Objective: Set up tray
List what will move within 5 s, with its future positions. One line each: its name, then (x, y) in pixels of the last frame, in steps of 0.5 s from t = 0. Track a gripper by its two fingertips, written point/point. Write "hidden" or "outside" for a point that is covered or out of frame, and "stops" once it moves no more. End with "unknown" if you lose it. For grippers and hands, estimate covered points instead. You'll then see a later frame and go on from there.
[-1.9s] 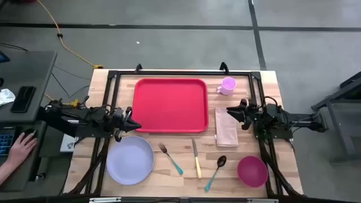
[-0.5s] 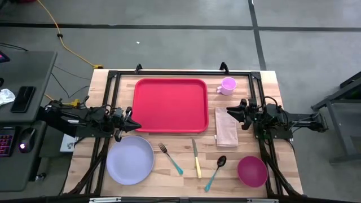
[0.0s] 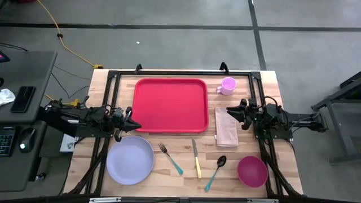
robot's left gripper: (142, 126)/(141, 127) (142, 123)/(142, 124) (142, 122)/(142, 123) (142, 119)/(142, 120) (142, 114)/(142, 115) (141, 111)/(141, 112) stops
robot's right gripper: (227, 111)/(227, 109) (227, 111)/(227, 109) (227, 110)/(227, 108) (236, 96)/(237, 93) (242, 78)/(245, 75) (237, 72)/(240, 69) (236, 71)/(240, 69) (231, 75)/(234, 74) (233, 77)/(236, 75) (232, 81)/(235, 79) (232, 83)/(235, 81)

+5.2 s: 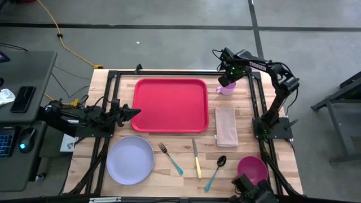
pink mug: (227, 86) (226, 86) (225, 84) (208, 89) (188, 96) (175, 97) (173, 98) stops
robot's left gripper: (141, 110)/(141, 111) (141, 110)/(141, 111) (139, 106)/(139, 106) (142, 104)/(142, 105) (149, 100)/(149, 101) (161, 108)/(162, 109) (160, 103)/(163, 108) (160, 97)/(164, 104) (161, 95)/(165, 102) (162, 98)/(163, 99) (162, 98)/(163, 100)
robot's right gripper: (232, 82)/(234, 81) (234, 82)/(234, 81) (232, 79)/(232, 79) (207, 75)/(207, 75) (193, 89)/(193, 89) (181, 91)/(181, 91) (182, 92)/(182, 92) (180, 93)/(180, 93) stops

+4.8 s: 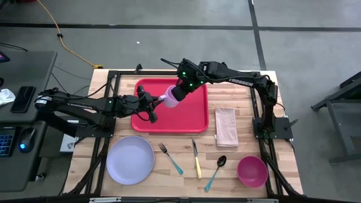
pink mug: (171, 96) (171, 98) (169, 100) (165, 101) (162, 97) (164, 87) (164, 79) (162, 77) (162, 77) (158, 76) (152, 76)
robot's left gripper: (163, 98)/(164, 100) (163, 99)/(163, 101) (160, 101)/(161, 103) (156, 103)/(157, 104) (154, 99)/(155, 100) (156, 88)/(157, 89) (154, 80)/(155, 81) (153, 78)/(154, 79) (154, 78)/(155, 80) (153, 79)/(153, 80) (144, 78)/(145, 79)
robot's right gripper: (179, 92)/(179, 92) (176, 90)/(177, 90) (173, 88)/(175, 86) (173, 80)/(175, 78) (189, 79)/(191, 77) (194, 79)/(196, 76) (199, 74)/(202, 71) (205, 71)/(207, 68) (208, 70)/(211, 67) (215, 79)/(217, 77) (217, 82)/(219, 80)

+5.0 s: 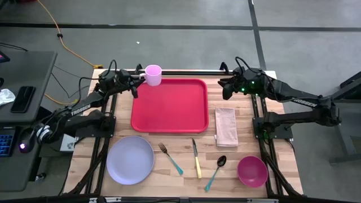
pink mug: (152, 76) (148, 78) (148, 79) (147, 80) (147, 80) (145, 78) (142, 77) (143, 76) (145, 77) (146, 81) (146, 83)
robot's left gripper: (144, 78)/(145, 79) (141, 82)/(141, 83) (141, 82)/(141, 83) (141, 81)/(141, 82) (140, 84)/(140, 85) (137, 82)/(138, 83) (135, 82)/(136, 82) (137, 81)/(138, 81) (139, 82)/(140, 82) (139, 85)/(140, 86) (139, 87)/(141, 88)
robot's right gripper: (217, 82)/(219, 80) (217, 81)/(219, 80) (217, 87)/(219, 86) (227, 89)/(228, 87) stops

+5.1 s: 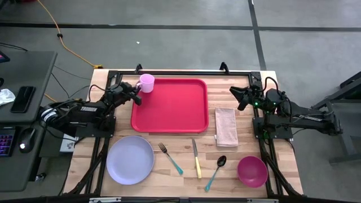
robot's left gripper: (140, 88)/(141, 88) (139, 89)/(141, 91) (138, 91)/(141, 93) (136, 94)/(138, 96) (131, 93)/(133, 95) (131, 89)/(133, 91) (133, 88)/(134, 90) (136, 92)/(137, 95) (145, 99)/(145, 102) (147, 107)/(149, 111) (138, 125)/(139, 129)
robot's right gripper: (229, 88)/(230, 87) (229, 89)/(230, 87) (229, 89)/(230, 87) (229, 89)/(230, 87) (228, 90)/(230, 88) (227, 95)/(229, 93) (228, 100)/(229, 99) (228, 104)/(229, 102) (228, 106)/(230, 104) stops

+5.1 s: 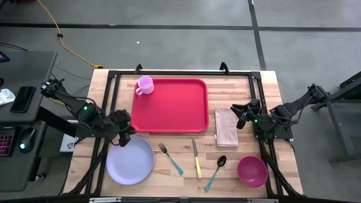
robot's left gripper: (135, 129)/(136, 132) (127, 134)/(128, 137) (125, 137)/(127, 140) (125, 137)/(126, 141) (125, 137)/(126, 141) (126, 138)/(128, 142) (129, 139)/(130, 143) (131, 141)/(131, 145) (129, 139)/(130, 143) (131, 144)/(131, 148) (132, 142)/(132, 146)
robot's right gripper: (230, 108)/(232, 106) (230, 107)/(231, 106) (230, 108)/(231, 106) (230, 108)/(231, 106) (232, 107)/(234, 105) (234, 111)/(235, 109) (229, 120)/(229, 118) (231, 121)/(231, 119) (231, 122)/(230, 119) (231, 126)/(230, 124) (231, 126)/(230, 124)

